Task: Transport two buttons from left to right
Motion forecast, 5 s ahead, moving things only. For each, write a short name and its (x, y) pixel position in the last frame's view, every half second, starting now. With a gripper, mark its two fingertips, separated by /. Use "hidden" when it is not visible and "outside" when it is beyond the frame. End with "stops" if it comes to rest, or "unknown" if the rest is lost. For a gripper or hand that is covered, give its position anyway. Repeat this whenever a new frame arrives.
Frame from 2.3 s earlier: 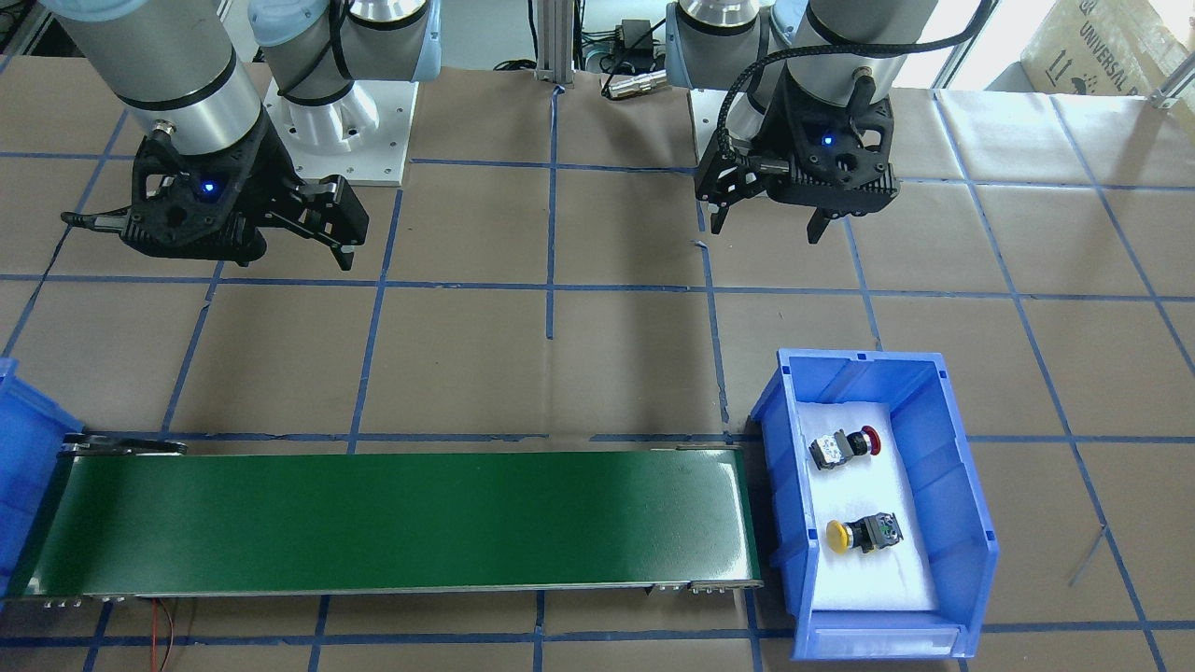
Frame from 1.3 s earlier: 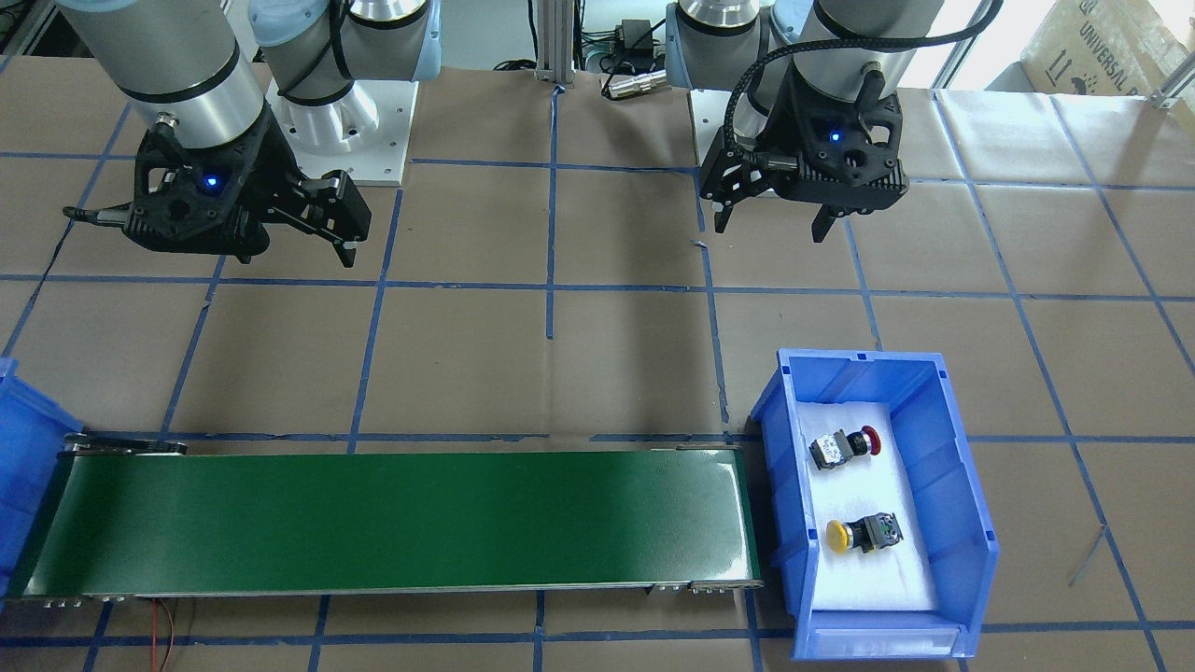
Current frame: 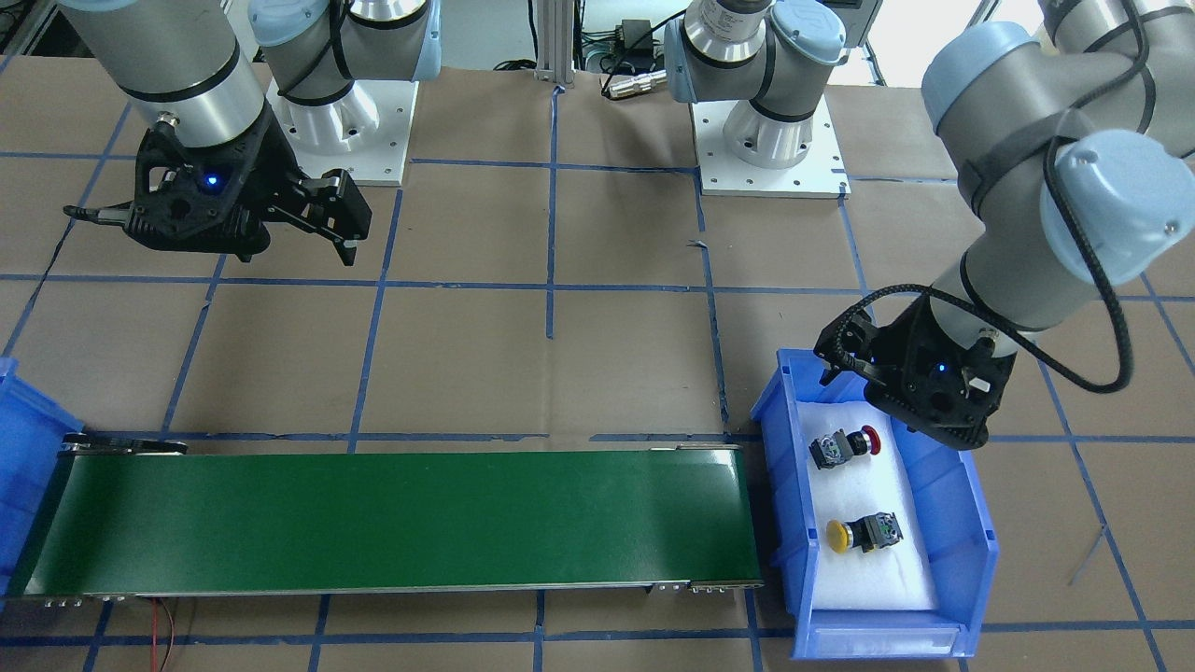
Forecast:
red push button: (844, 446) (844, 446) (844, 446) (845, 448) (846, 453) (861, 446) (879, 437) hidden hidden hidden hidden
robot's left gripper: (898, 418)/(820, 376) (897, 467)/(843, 405) (894, 484)/(854, 423) (871, 484)/(838, 427) (853, 475)/(827, 429) (861, 471)/(843, 442) (888, 445)/(860, 418) (818, 432)/(781, 416) (694, 494)/(656, 490) (611, 495)/(575, 495) (588, 489)/(553, 493)
robot's right gripper: (349, 260)/(256, 256) (350, 260)/(257, 257) (352, 260)/(259, 258) (352, 262)/(259, 259) (357, 264)/(265, 261) (356, 263)/(265, 261) (349, 242)/(255, 239) (342, 238)/(250, 235) (321, 249)/(230, 243) stops

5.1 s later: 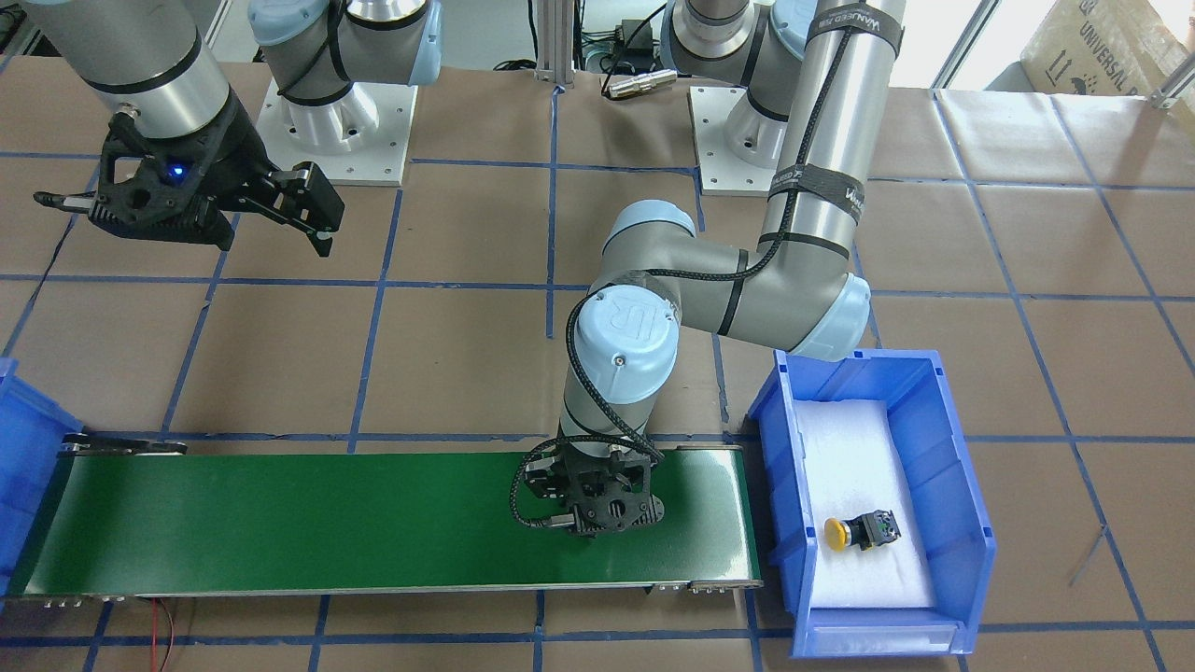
red push button: hidden (575, 506) (566, 506) (555, 506) (545, 506) (533, 506) (521, 506) (511, 507) (500, 507) (490, 508) (480, 508)
yellow push button: (864, 534) (864, 534) (864, 534) (864, 534) (864, 534) (864, 534) (866, 527) (870, 510) (875, 492) (853, 482) (766, 492)
robot's left gripper: (588, 491)/(553, 495) (610, 481)/(539, 489) (724, 488)/(641, 487) (881, 534)/(793, 508) (940, 559)/(863, 502) (913, 583)/(866, 509) (871, 563)/(841, 495) (856, 558)/(831, 496) (860, 534)/(844, 504) (871, 483)/(842, 460) (758, 484)/(723, 472)

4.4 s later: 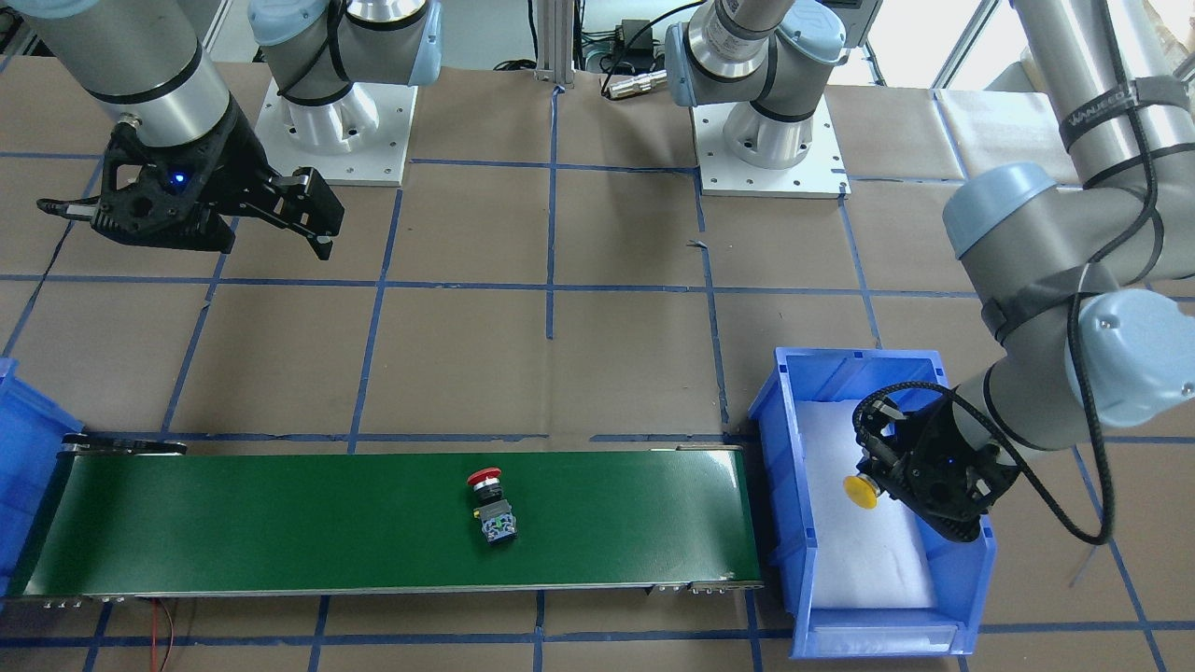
red push button: (493, 508) (483, 508) (472, 508) (462, 508) (451, 508) (440, 508) (429, 508) (417, 509) (406, 509) (395, 510) (385, 511)
yellow push button: (878, 480) (791, 489) (704, 499) (654, 505) (648, 508) (642, 510) (635, 511) (624, 511) (613, 511) (602, 511) (591, 511)
robot's left gripper: (878, 495)/(852, 470) (794, 475)/(761, 459) (682, 505)/(648, 501) (669, 505)/(636, 506) (692, 506)/(633, 509) (739, 395)/(654, 396) (773, 252)/(685, 252) (782, 258)/(690, 260) stops
robot's right gripper: (325, 253)/(236, 247) (326, 252)/(237, 246) (326, 253)/(237, 247) (327, 255)/(238, 249) (326, 255)/(238, 249) (325, 263)/(235, 257) (320, 343)/(226, 341) (349, 449)/(260, 450) (390, 492)/(305, 498) (420, 517)/(336, 526) (423, 523)/(345, 531)

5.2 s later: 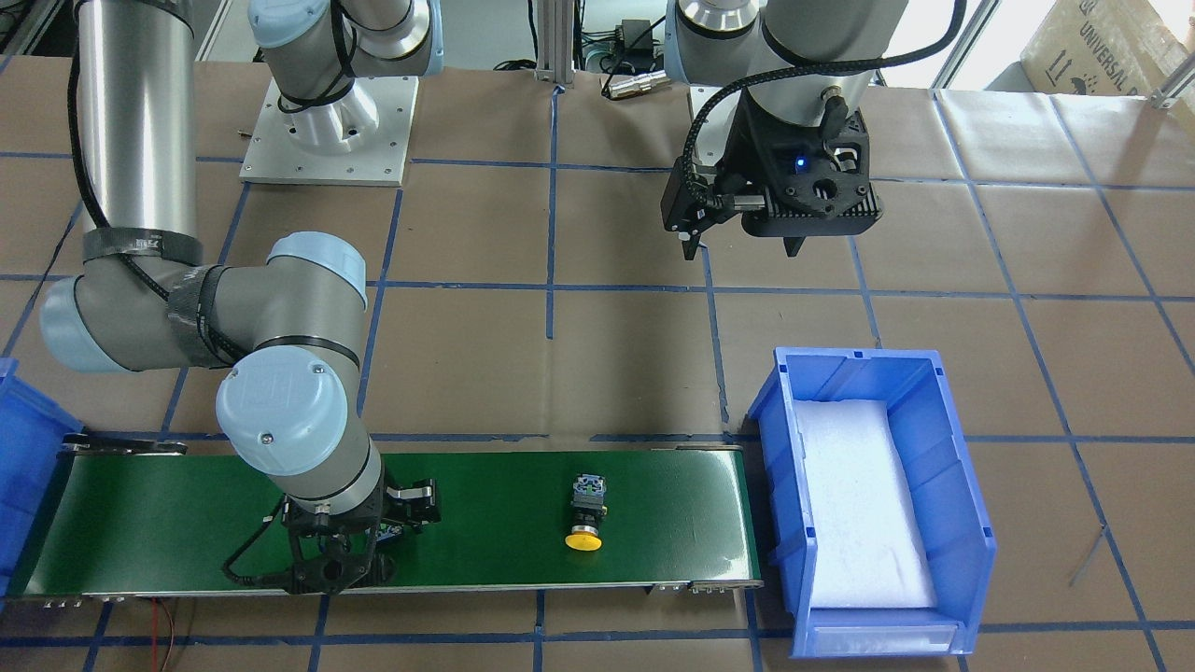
red push button: (381, 511) hidden hidden hidden (6, 459) hidden hidden hidden hidden hidden hidden
yellow push button: (586, 511) (580, 511) (568, 512) (556, 513) (544, 513) (531, 513) (518, 513) (505, 513) (492, 513) (481, 513) (469, 514)
robot's right gripper: (420, 524)/(350, 532) (398, 532)/(361, 537) (344, 532)/(304, 536) (128, 514)/(82, 517) outside outside outside outside outside (36, 493)/outside (265, 459)/(175, 484)

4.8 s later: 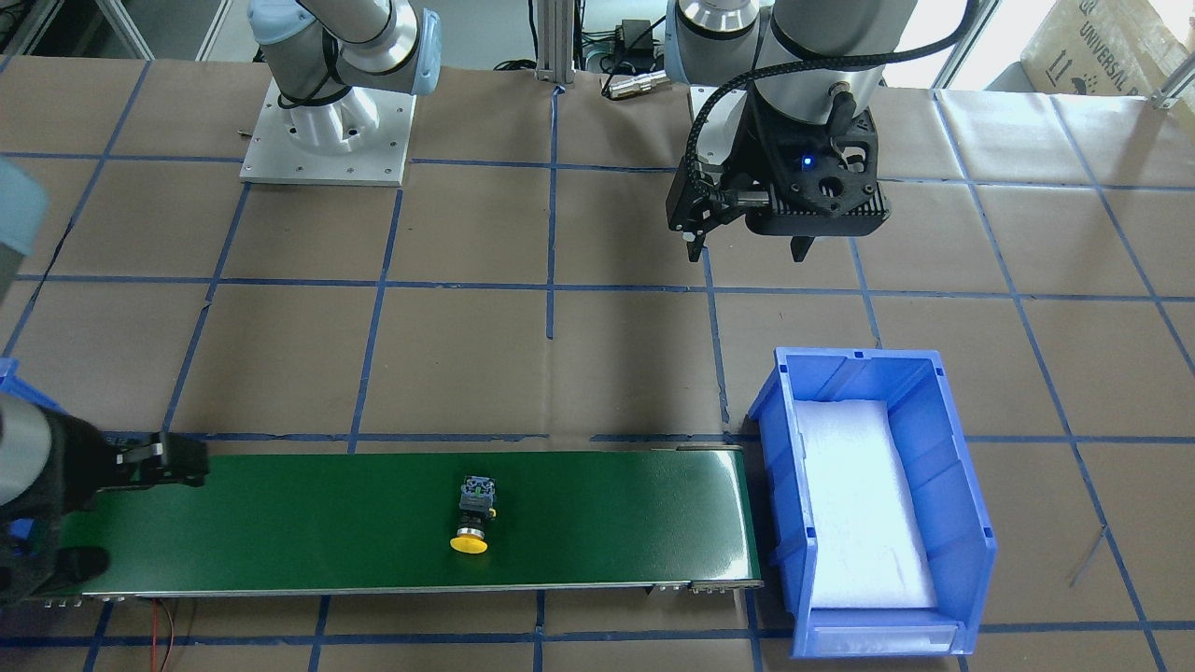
yellow push button: (474, 513) (463, 514) (452, 515) (440, 515) (429, 515) (417, 515) (405, 515) (393, 515) (382, 515) (370, 515) (358, 516)
robot's right gripper: (179, 480)/(78, 503) (321, 444)/(236, 467) (348, 444)/(266, 464) (350, 451)/(270, 470) (346, 456)/(265, 475) (346, 459)/(265, 478) (348, 461)/(267, 480) stops

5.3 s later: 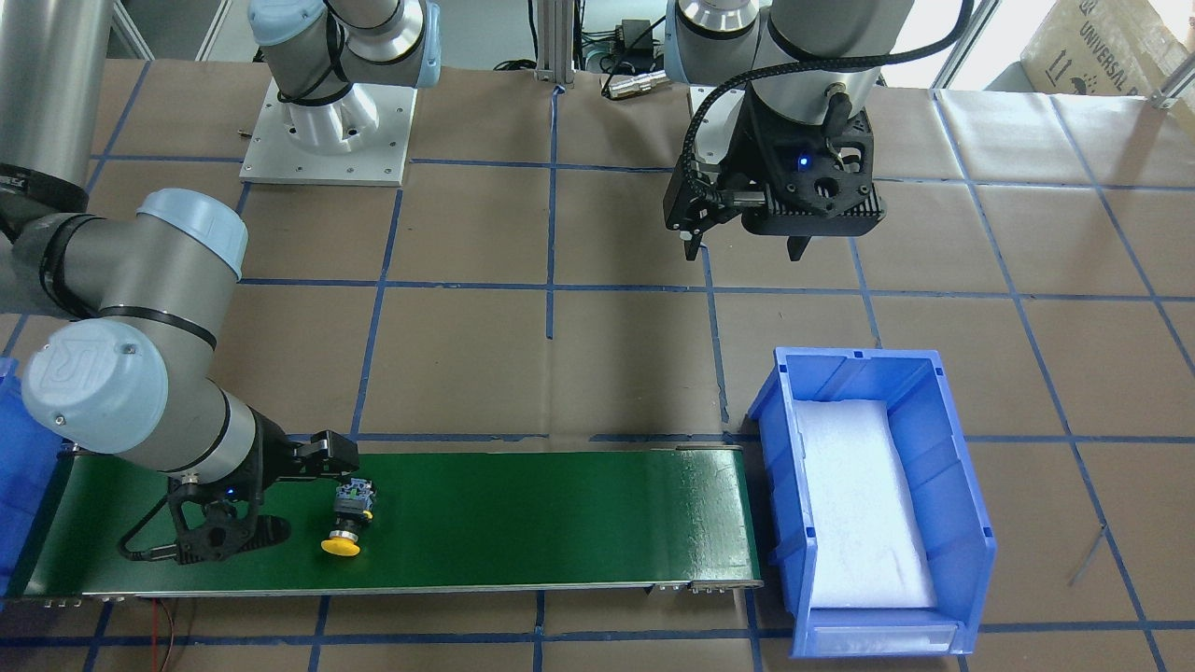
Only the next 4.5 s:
yellow push button: (349, 517) (338, 518) (327, 519) (304, 518) (267, 515) (230, 512) hidden hidden hidden hidden
robot's right gripper: (347, 475)/(267, 494) (354, 488)/(275, 508) (364, 493)/(293, 510) (351, 505)/(304, 515) (317, 499)/(281, 506) (263, 499)/(224, 506) (158, 479)/(116, 486) (38, 438)/outside outside outside

